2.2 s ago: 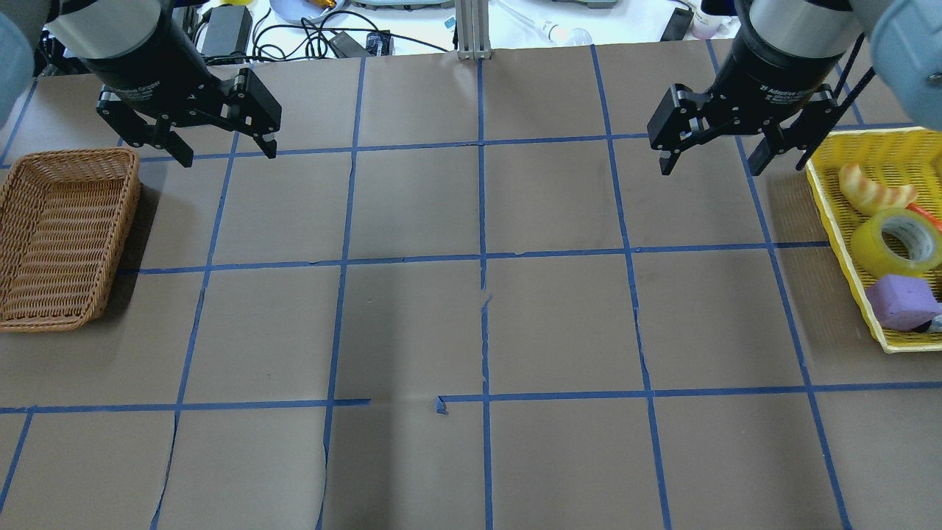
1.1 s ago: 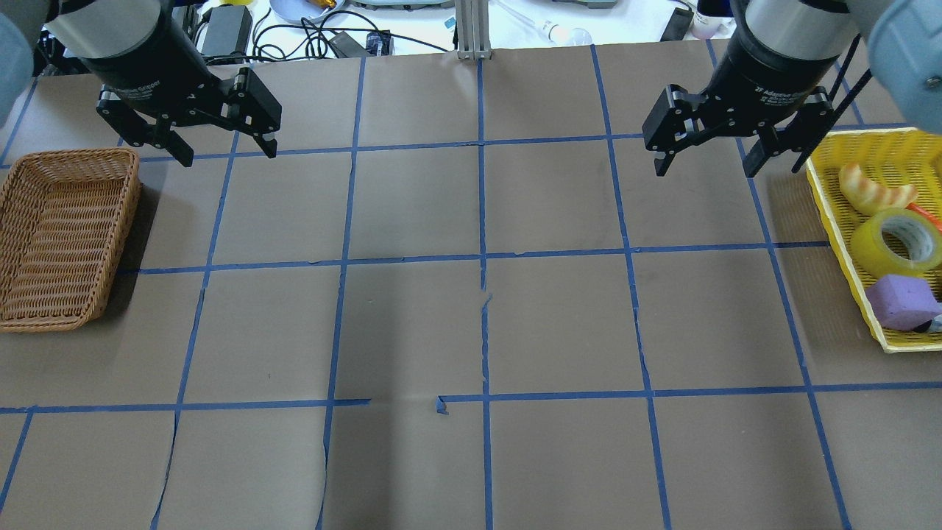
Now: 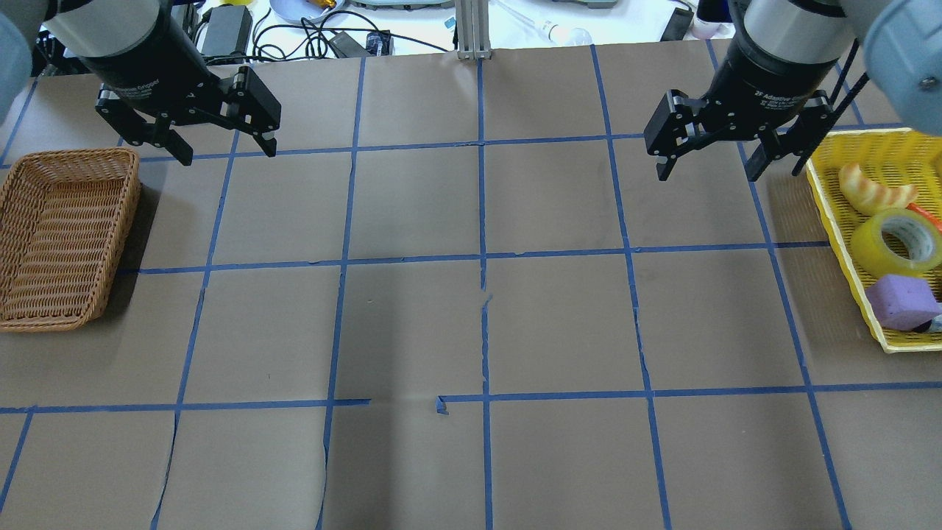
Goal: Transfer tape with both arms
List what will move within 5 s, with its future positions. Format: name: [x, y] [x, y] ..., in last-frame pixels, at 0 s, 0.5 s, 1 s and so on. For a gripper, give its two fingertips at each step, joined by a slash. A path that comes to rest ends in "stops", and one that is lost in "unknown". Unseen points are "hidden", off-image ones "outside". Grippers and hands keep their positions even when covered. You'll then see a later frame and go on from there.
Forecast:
yellow tape roll: [898, 243] [898, 243] [898, 243] [898, 243] [898, 243] [898, 243] [898, 243] [910, 239] [879, 213] [755, 200] [613, 241]
robot's right gripper: [664, 174]/[745, 175] [665, 178]/[747, 179] [675, 179]/[757, 180] [791, 164]/[873, 174] [864, 172]/[935, 185] [865, 209]/[930, 223] [849, 228]/[908, 244] [869, 233]/[889, 238] [870, 194]/[886, 197] [717, 176]/[732, 180] [545, 233]/[556, 240]

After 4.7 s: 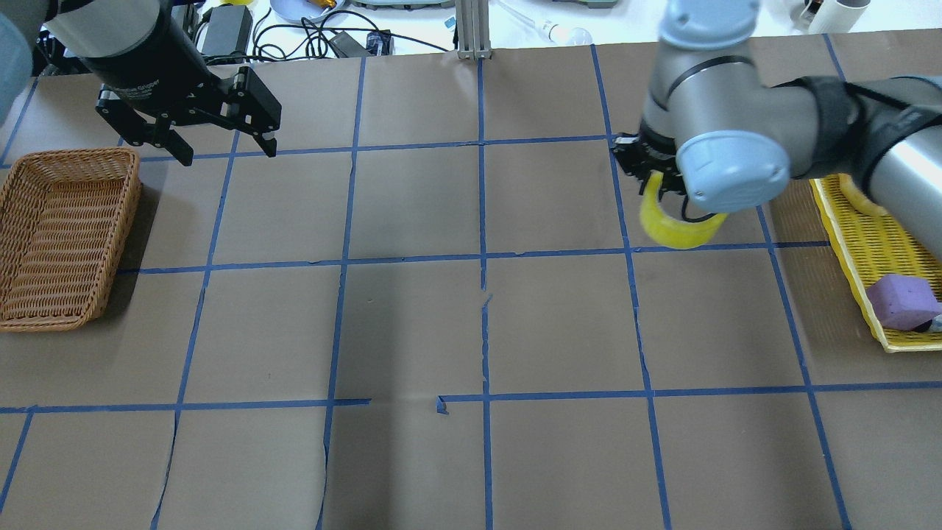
yellow tape roll: [683, 209] [569, 261] [510, 293] [484, 308] [484, 308] [484, 308] [484, 308] [484, 308] [484, 308] [485, 308] [471, 289]
robot's left gripper: [194, 161]/[271, 151] [195, 161]/[271, 152] [194, 161]/[271, 152] [193, 160]/[269, 151] [192, 161]/[269, 152] [258, 172]/[327, 163] [411, 250]/[468, 245] [452, 285]/[508, 285] [441, 289]/[495, 290] [443, 300]/[491, 300] [449, 289]/[461, 289]
robot's right gripper: [646, 191]/[659, 196] [503, 258]/[513, 266] [460, 282]/[471, 290] [446, 255]/[480, 279] [520, 194]/[577, 219] [637, 174]/[710, 186] [642, 185]/[718, 194] [646, 183]/[723, 189] [650, 182]/[728, 181] stops

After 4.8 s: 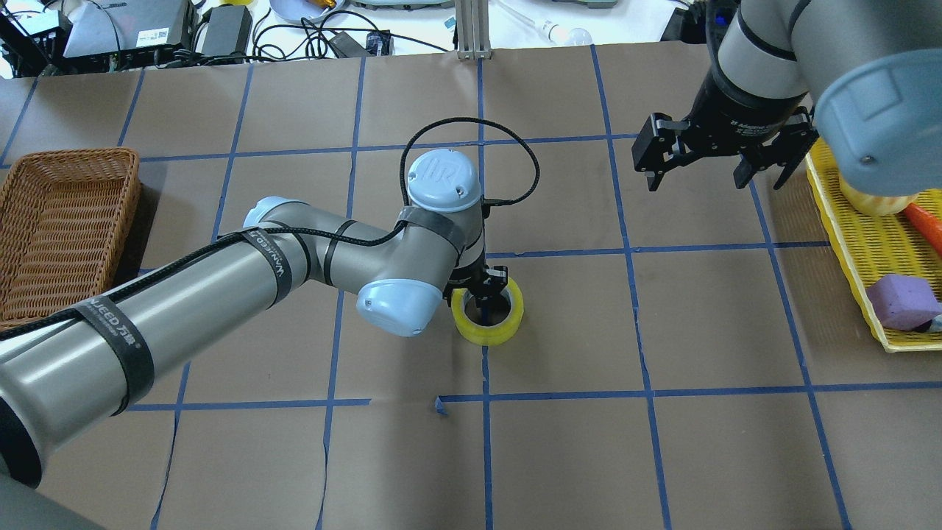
yellow tape roll: [487, 308] [439, 254] [295, 226] [141, 200] [56, 197] [61, 208] [80, 220] stops
robot's left gripper: [454, 298]/[475, 298] [411, 257]/[423, 257] [267, 196]/[280, 197] [70, 196]/[81, 199] [14, 188]/[24, 192] [45, 200]/[54, 204] [37, 197]/[65, 209] [21, 157]/[59, 176] [96, 119]/[141, 134] [175, 122]/[241, 123] [223, 172]/[300, 167]
robot's right gripper: [655, 184]/[735, 182] [656, 183]/[736, 181] [653, 180]/[734, 178] [653, 168]/[734, 166] stops

